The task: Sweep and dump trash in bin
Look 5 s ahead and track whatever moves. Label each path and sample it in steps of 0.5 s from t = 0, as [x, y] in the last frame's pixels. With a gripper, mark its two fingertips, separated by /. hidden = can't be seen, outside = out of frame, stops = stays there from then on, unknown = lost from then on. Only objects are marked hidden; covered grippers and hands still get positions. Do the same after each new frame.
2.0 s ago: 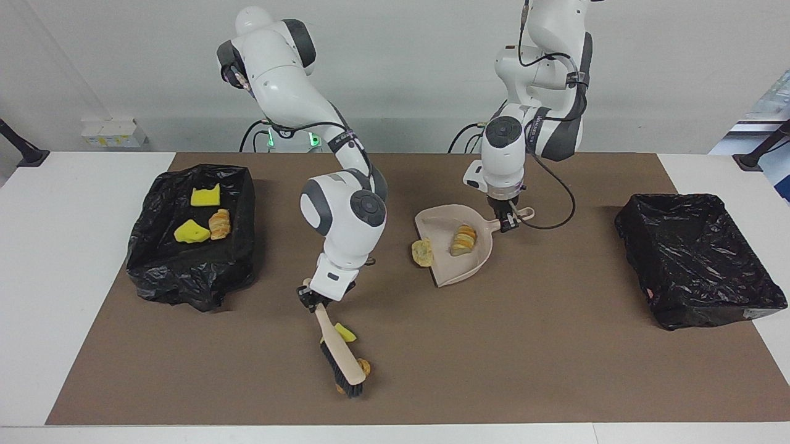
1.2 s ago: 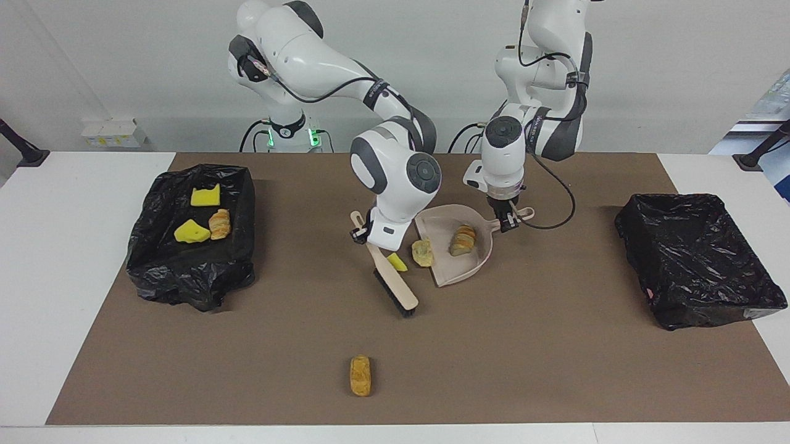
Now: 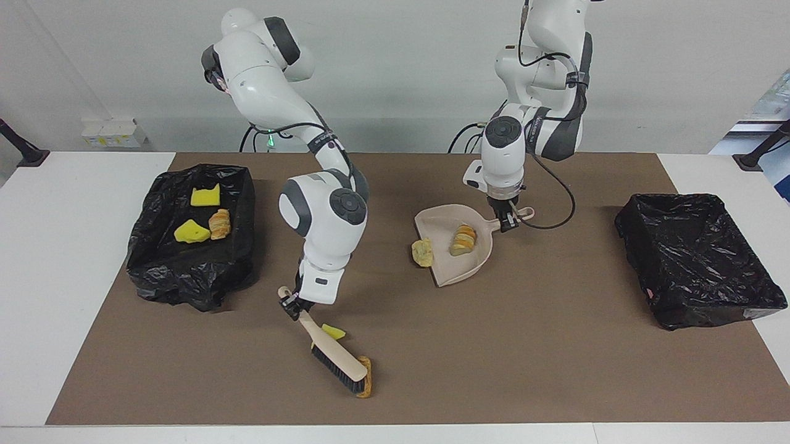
beige hand brush: [330, 347] [365, 309] [400, 250] [386, 254] [393, 275] [426, 255] [437, 242] [440, 236] [417, 243] [411, 231] [429, 207]
beige dustpan: [459, 242] [459, 242] [459, 242] [460, 243] [460, 243] [460, 243] [460, 243] [461, 243] [462, 240] [473, 239] [537, 234]
yellow and green sponge piece: [331, 333] [357, 293] [401, 240] [394, 238] [405, 263] [434, 240] [441, 221] [437, 219] [434, 219] [445, 217] [509, 210]
golden bread roll: [362, 377] [397, 337] [430, 289] [430, 287] [430, 287] [457, 263] [469, 262] [474, 260] [472, 259] [482, 259] [549, 256]
striped croissant piece: [463, 239] [463, 239] [463, 239] [465, 239] [465, 240] [469, 237] [469, 239] [470, 239] [469, 238] [480, 238] [544, 233]
pale round bread piece: [422, 252] [422, 252] [422, 252] [424, 252] [425, 252] [448, 235] [457, 225] [459, 224] [461, 223] [472, 221] [536, 216]
robot's left gripper: [500, 223]/[504, 231] [500, 222]/[504, 231] [500, 222]/[504, 231] [500, 220]/[505, 228] [500, 219]/[505, 227] [500, 219]/[505, 227] [500, 219]/[505, 227] [500, 220]/[505, 228] [502, 221]/[507, 229] [511, 223]/[515, 231] [585, 219]/[589, 228]
robot's right gripper: [293, 318]/[302, 313] [330, 281]/[338, 275] [366, 230]/[371, 224] [356, 220]/[364, 215] [372, 242]/[381, 240] [405, 222]/[413, 219] [420, 205]/[428, 201] [423, 206]/[431, 204] [404, 206]/[412, 205] [399, 195]/[408, 194] [423, 174]/[431, 174]

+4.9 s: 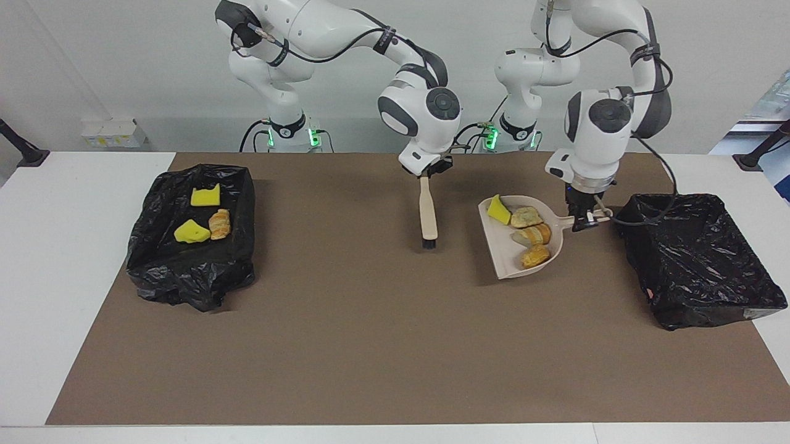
beige hand brush: [427, 208] [442, 193] [440, 192] stops
beige dustpan: [525, 234] [634, 230] [732, 219] [748, 223] [759, 221] [738, 214] [676, 227] [582, 256] [519, 297] [494, 314] [468, 314]
yellow and green sponge piece: [497, 211] [593, 206] [684, 196] [677, 209] [670, 217] [670, 217] hidden [670, 217] stops
golden bread roll: [535, 257] [657, 248] [763, 235] [734, 258] [716, 277] stops
striped croissant piece: [532, 234] [639, 227] [738, 214] [724, 234] [713, 255] stops
pale round bread piece: [525, 217] [625, 210] [720, 198] [705, 217] [677, 242] [674, 244] hidden [674, 244] stops
robot's left gripper: [574, 220]/[578, 230] [684, 203]/[694, 211] [782, 184]/outside outside outside outside [741, 177]/[753, 186] [612, 207]/[625, 214] [510, 243]/[522, 244] [474, 265]/[486, 264] [450, 267]/[463, 267]
robot's right gripper: [419, 177]/[428, 177] [433, 165]/[441, 165] [427, 164]/[445, 164] [411, 159]/[443, 159] [360, 188]/[396, 186] [303, 207]/[343, 201] [256, 214]/[301, 209] [220, 202]/[267, 200] [192, 178]/[240, 177] [172, 170]/[219, 170] [180, 160]/[223, 161]

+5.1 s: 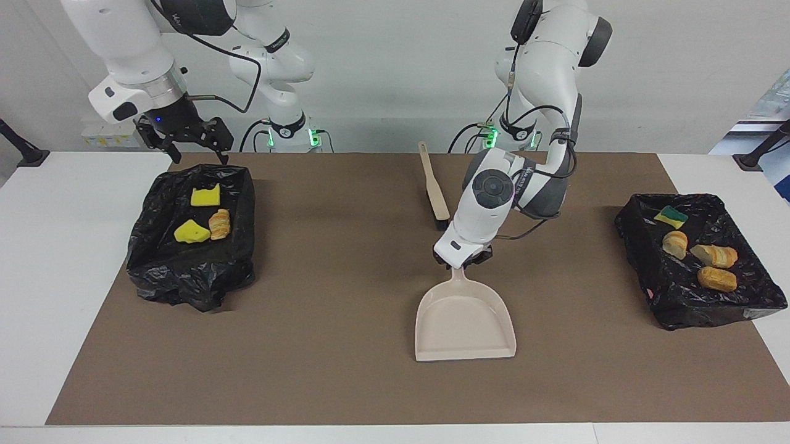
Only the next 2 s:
robot's left gripper: [449, 267]/[463, 267] [471, 254]/[507, 254] [556, 205]/[597, 206] [603, 162]/[650, 163] [611, 160]/[657, 161]

